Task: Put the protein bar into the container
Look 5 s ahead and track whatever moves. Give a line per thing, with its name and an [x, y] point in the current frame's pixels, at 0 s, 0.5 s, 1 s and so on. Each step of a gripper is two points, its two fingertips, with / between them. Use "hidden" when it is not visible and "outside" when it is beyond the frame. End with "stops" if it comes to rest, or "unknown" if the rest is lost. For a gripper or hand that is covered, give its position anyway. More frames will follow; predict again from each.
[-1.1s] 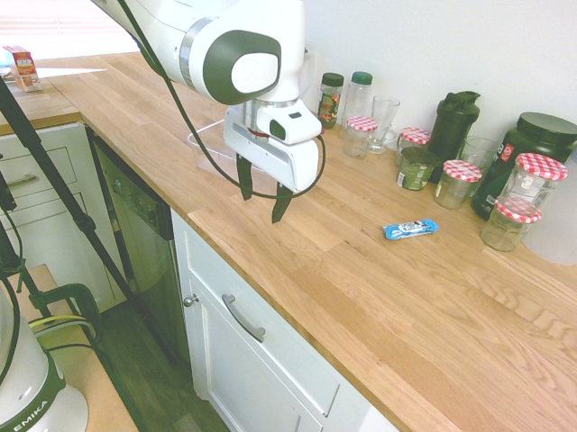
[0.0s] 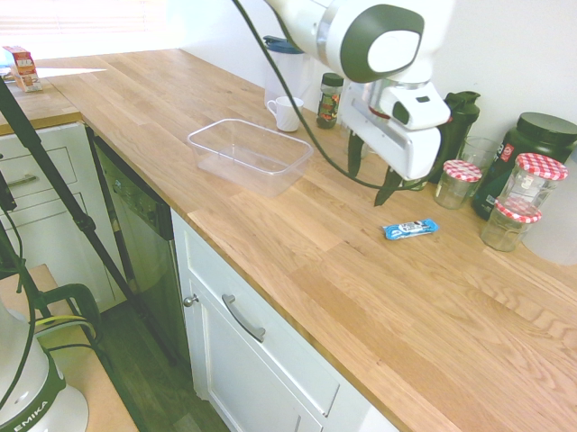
blue wrapped protein bar: [410, 229] [410, 229] [410, 229] [409, 229] [409, 229] [404, 226] [406, 222] [399, 189] [353, 140] [282, 128] [266, 139]
gripper: [379, 203]/[355, 177] [426, 215]/[405, 188] [432, 228]/[411, 202] [420, 232]/[400, 208] [416, 233]/[396, 208] [415, 231]/[402, 214] [411, 226]/[405, 219] [420, 194]/[416, 189] [351, 127]/[344, 123] [288, 126]/[283, 124] [270, 139]/[265, 137]

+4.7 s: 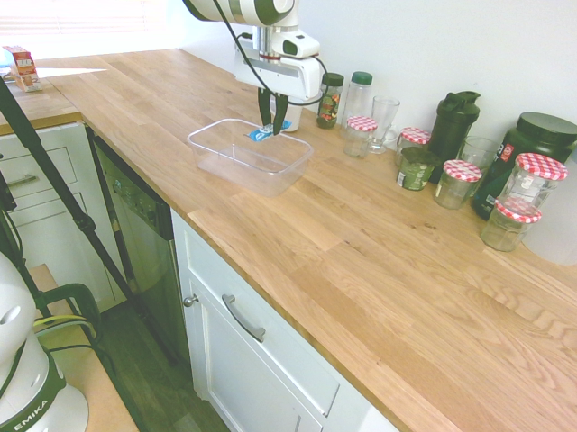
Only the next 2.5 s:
blue wrapped protein bar: [270, 131] [264, 143] [269, 157] [270, 163] [270, 167] [270, 170]
gripper: [278, 129]/[273, 127] [270, 142]/[264, 140] [273, 154]/[268, 152] [279, 170]/[273, 168] [279, 170]/[274, 168] [279, 156]/[265, 151]

